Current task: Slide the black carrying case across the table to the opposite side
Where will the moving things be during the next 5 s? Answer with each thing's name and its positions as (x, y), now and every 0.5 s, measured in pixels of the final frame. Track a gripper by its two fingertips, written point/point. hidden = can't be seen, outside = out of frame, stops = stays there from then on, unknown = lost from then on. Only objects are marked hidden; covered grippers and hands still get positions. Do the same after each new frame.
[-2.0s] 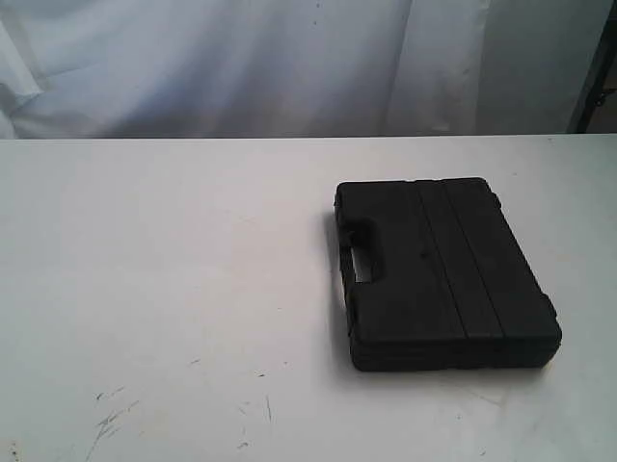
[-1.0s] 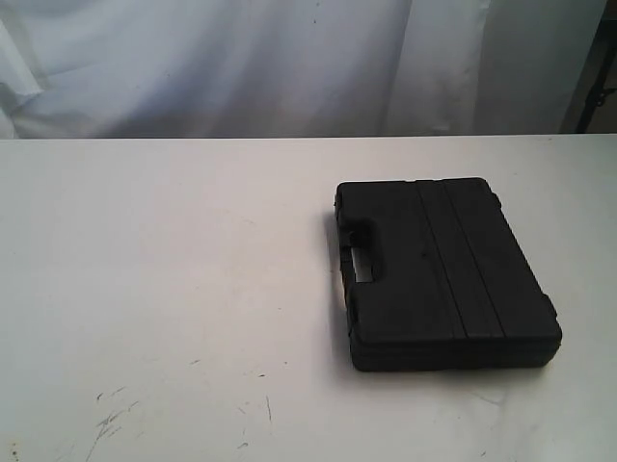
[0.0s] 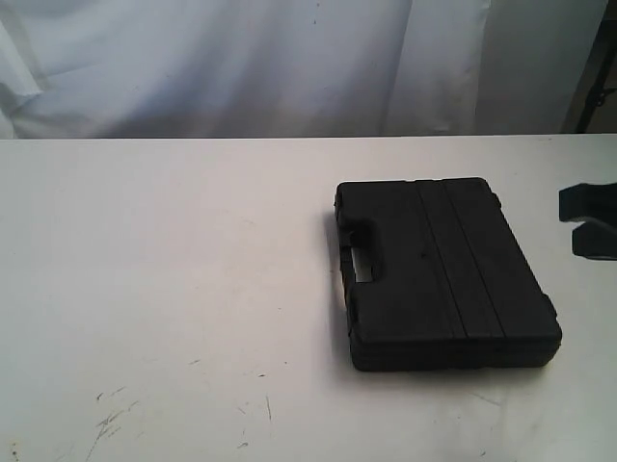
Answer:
black carrying case: (439, 272) (439, 272) (439, 272) (439, 272) (439, 272) (439, 272) (439, 272) (423, 274) (376, 278) (345, 283) (319, 283)
robot's right gripper: (585, 246)/(585, 246) (546, 197)/(546, 197) (452, 187)/(452, 187) (373, 205)/(373, 205) (351, 224)/(353, 224) (328, 234)/(352, 234) (338, 260)/(353, 260) (334, 261)/(347, 261) (279, 262)/(292, 264) (243, 264)/(256, 267) (233, 264)/(246, 268)

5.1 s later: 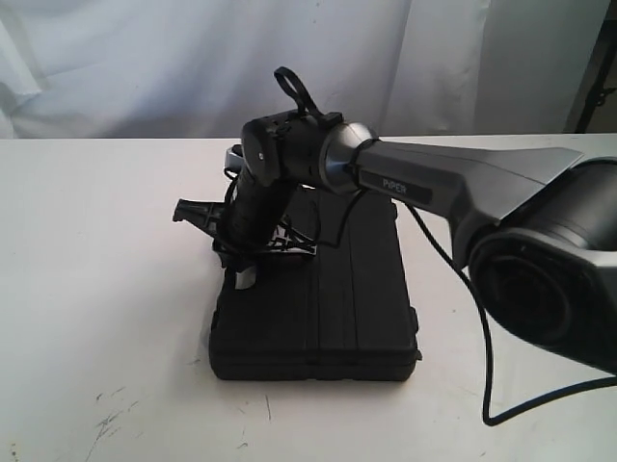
black carrying case: (313, 283) (301, 282) stops
robot's right gripper: (224, 264)/(236, 268) (210, 262)/(223, 266) (206, 259)/(222, 265) (194, 246)/(233, 256) (238, 191)/(239, 191) (295, 160)/(295, 160) (345, 146)/(345, 146) (442, 141)/(442, 141) outside outside outside

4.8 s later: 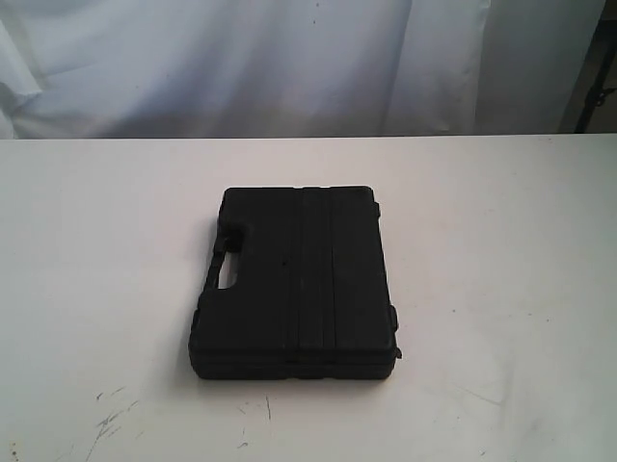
robot's left gripper: outside outside outside outside outside outside outside outside outside outside (111, 140)/(111, 140)

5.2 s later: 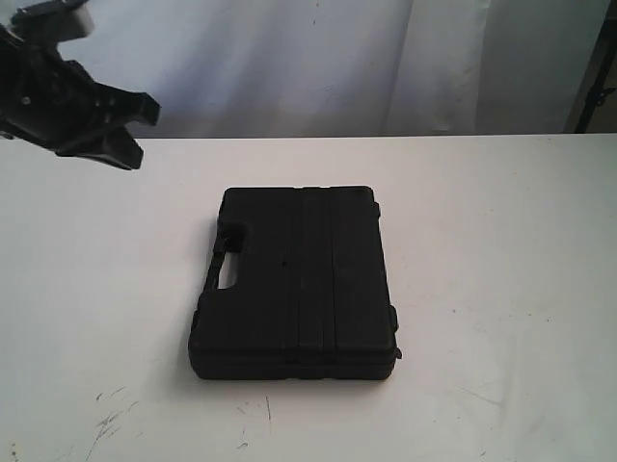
black carrying case: (297, 281) (297, 281) (297, 281) (297, 281) (297, 281) (296, 281) (284, 283) (239, 284) (183, 278) (135, 273) (122, 271)
robot's left gripper: (138, 164)/(138, 164) (183, 211)/(190, 211) (192, 243)/(218, 244) (201, 255)/(227, 256) (197, 255)/(235, 256) (201, 273)/(234, 275) (210, 272)/(223, 273) (159, 270)/(171, 271) (112, 269)/(125, 269) (60, 270)/(73, 270) (48, 262)/(60, 264)

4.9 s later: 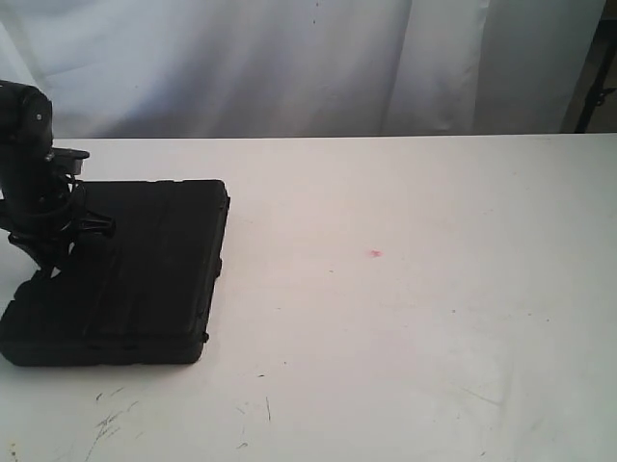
robot's left gripper: (50, 263)/(62, 265) (48, 262)/(60, 264) (24, 245)/(71, 251) (24, 162)/(28, 162) outside outside outside outside outside outside outside

